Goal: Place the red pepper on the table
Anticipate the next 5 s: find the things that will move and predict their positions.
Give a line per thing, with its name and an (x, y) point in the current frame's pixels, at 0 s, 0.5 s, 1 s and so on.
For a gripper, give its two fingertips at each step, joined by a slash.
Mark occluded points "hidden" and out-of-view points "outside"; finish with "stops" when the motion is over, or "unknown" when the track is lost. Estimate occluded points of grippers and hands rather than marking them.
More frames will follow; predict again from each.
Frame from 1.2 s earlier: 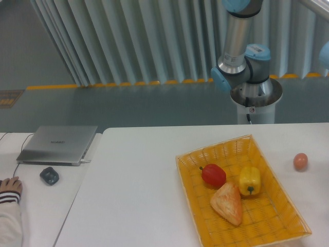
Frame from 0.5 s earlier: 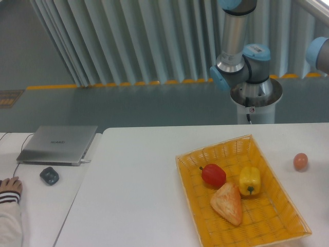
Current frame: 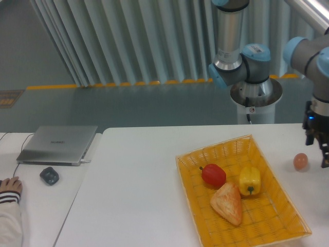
red pepper: (214, 175) (214, 175) (214, 175) (214, 175) (214, 175) (214, 175) (214, 175) (214, 175) (220, 173) (237, 164) (253, 156)
gripper: (327, 167)/(310, 146) (287, 163)/(277, 143) (250, 164)/(250, 144) (220, 167)/(225, 147) (209, 174)/(216, 154) (208, 181)/(215, 160) (208, 184)/(216, 163) (208, 185)/(216, 166) (211, 182)/(214, 170) (212, 175)/(215, 165) (245, 162)/(244, 152)

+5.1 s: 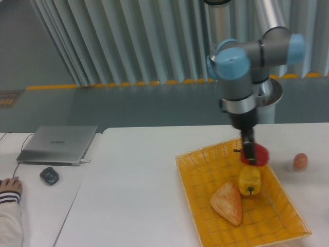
gripper: (253, 160)/(252, 151) (309, 158)/(304, 148) outside outside outside outside outside outside outside outside outside

